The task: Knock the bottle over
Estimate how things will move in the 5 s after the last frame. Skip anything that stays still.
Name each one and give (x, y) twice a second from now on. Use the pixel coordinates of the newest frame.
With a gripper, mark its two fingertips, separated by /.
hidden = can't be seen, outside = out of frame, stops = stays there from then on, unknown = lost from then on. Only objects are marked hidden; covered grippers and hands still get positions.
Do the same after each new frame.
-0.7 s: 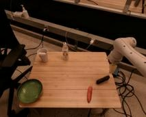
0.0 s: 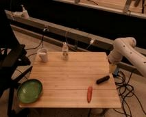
robot's right gripper: (110, 73)/(107, 60) (110, 73)/(108, 60) (110, 73)/(108, 60) (108, 70)/(106, 61) (106, 67)/(105, 62) (103, 64)/(101, 59) (101, 64)/(100, 58) (100, 61)/(98, 56) (95, 60)/(94, 57) (90, 55)/(90, 55) (81, 53)/(81, 52)

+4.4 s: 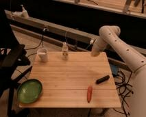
robot's right gripper: (92, 56)/(92, 55) (83, 53)/(83, 52) (80, 56)/(79, 50) (75, 54)/(75, 48) (77, 54)/(76, 50) (75, 51)/(75, 50) (75, 48)/(75, 48) (74, 48)/(74, 43) (74, 52)/(74, 47) (73, 52)/(73, 47) (74, 48)/(74, 48)

